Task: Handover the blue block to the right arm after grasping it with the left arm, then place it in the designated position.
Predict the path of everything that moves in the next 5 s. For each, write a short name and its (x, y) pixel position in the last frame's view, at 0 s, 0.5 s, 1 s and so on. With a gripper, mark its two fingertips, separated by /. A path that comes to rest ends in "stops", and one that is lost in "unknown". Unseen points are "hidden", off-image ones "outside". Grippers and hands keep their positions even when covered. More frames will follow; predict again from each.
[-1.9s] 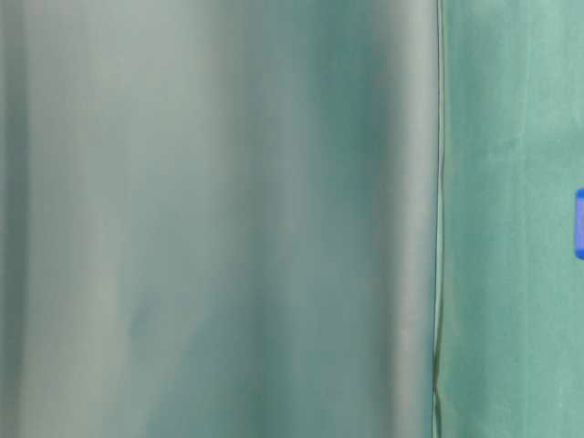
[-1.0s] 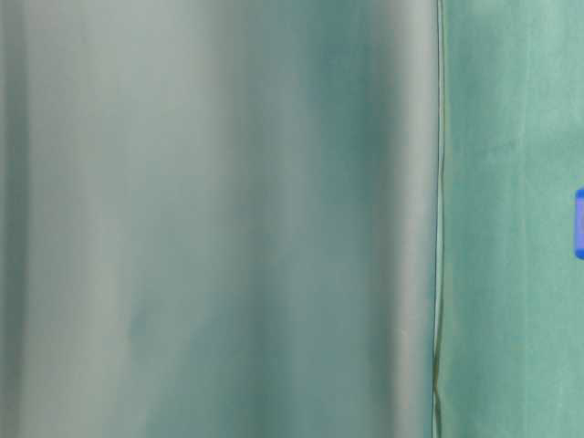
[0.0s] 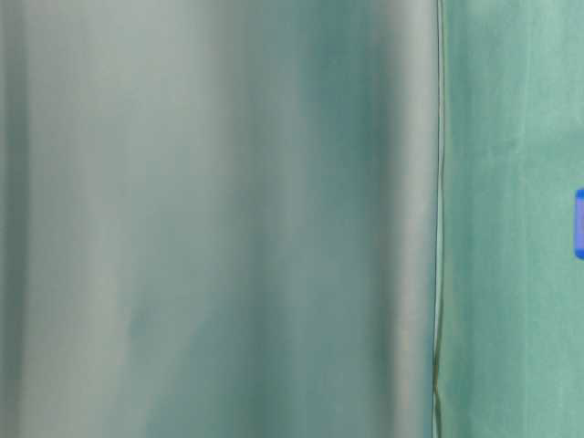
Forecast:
left gripper: outside (104, 391)/(134, 363) (125, 261)/(148, 255) (185, 237)/(191, 232) (246, 216)/(238, 212) (284, 234)/(277, 224) (290, 236)/(283, 225) (308, 233)/(302, 223) (330, 230)/(324, 221) (357, 227)/(350, 219) (534, 225)/(526, 216)

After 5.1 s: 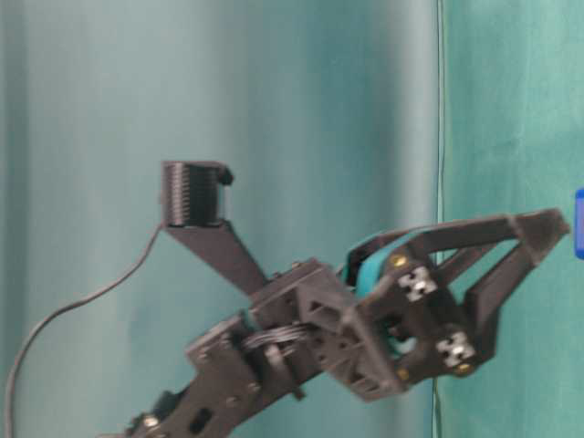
blue block: (580, 224) (580, 224) (579, 224) (578, 225) (555, 225) (457, 221) (278, 217) (171, 230) (170, 230) (170, 230) (143, 239)
left gripper: (566, 224)/(558, 215) (582, 217)/(582, 212) (582, 220)/(582, 214) (582, 223)/(582, 217) (582, 225)/(582, 219) (501, 220)/(499, 219) (315, 212)/(312, 221) (201, 220)/(206, 235) (199, 220)/(204, 235) (199, 220)/(204, 235) (166, 228)/(178, 241)

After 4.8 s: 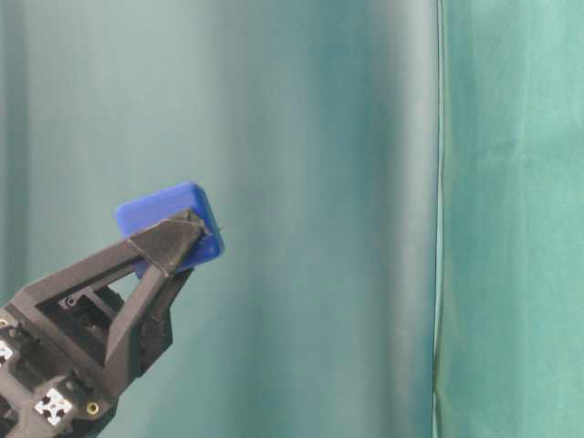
blue block: (170, 230) (103, 254) (36, 278) (22, 283) (23, 283) (23, 283) (23, 283) (24, 283) (27, 284) stops
left gripper: (199, 220)/(204, 235) (115, 241)/(137, 249) (31, 263)/(69, 263) (13, 267)/(55, 266) (14, 267)/(56, 266) (14, 267)/(56, 266) (14, 267)/(56, 266) (15, 268)/(57, 266) (20, 268)/(60, 267) stops

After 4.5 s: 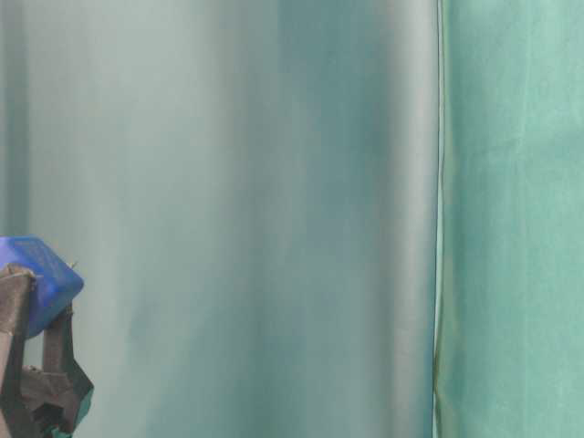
blue block: (30, 286) (30, 286) (30, 286) (30, 286) (32, 287) (33, 288) (35, 288) (38, 288) (39, 288) (45, 289) (49, 250)
left gripper: (24, 269)/(64, 267) (24, 269)/(64, 267) (24, 269)/(64, 267) (24, 269)/(64, 267) (27, 270)/(66, 269) (28, 271)/(67, 270) (31, 270)/(69, 270) (37, 269)/(74, 269) (37, 269)/(75, 269) (29, 283)/(80, 270) (35, 301)/(83, 287)
right gripper: outside outside outside (86, 7)/(94, 11) (74, 174)/(84, 172) (68, 289)/(78, 285) (72, 313)/(83, 308) (79, 312)/(89, 308) (81, 311)/(91, 307) (94, 306)/(103, 302) (76, 269)/(86, 262)

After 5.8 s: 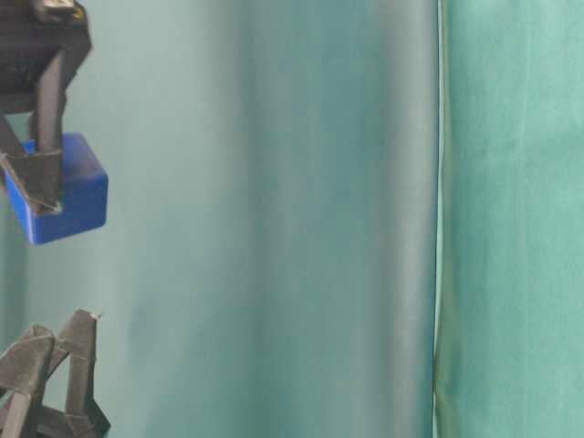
blue block: (57, 188) (73, 179) (86, 172) (86, 172) (88, 171) (96, 169) (170, 144) (217, 137) (342, 178) (498, 221) (563, 249)
right gripper: (47, 211)/(60, 199) (59, 204)/(75, 192) (68, 199)/(87, 187) (68, 199)/(87, 187) (70, 198)/(89, 187) (81, 196)/(97, 185) (167, 174)/(178, 161) (221, 168)/(227, 154) (362, 214)/(359, 197) (529, 256)/(514, 242) (582, 293)/(576, 276)

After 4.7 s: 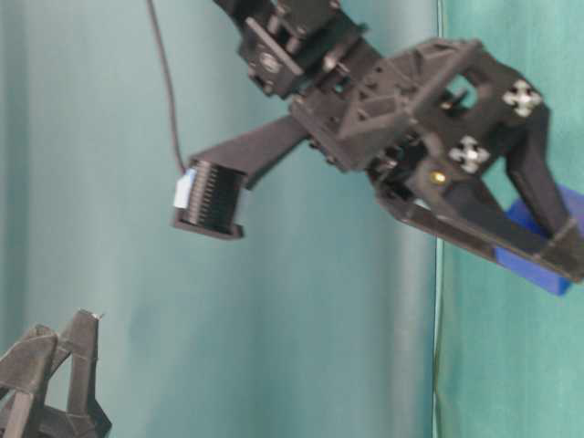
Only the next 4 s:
blue block: (547, 239) (575, 257) (577, 247) (579, 237) (580, 226) stops
right gripper: (582, 276)/(566, 262) (582, 306)/(582, 287) (581, 303)/(576, 287) (578, 300)/(567, 286) (575, 298)/(559, 286) (361, 256)/(359, 247) (208, 207)/(219, 203) (89, 164)/(113, 168) (61, 157)/(90, 164)

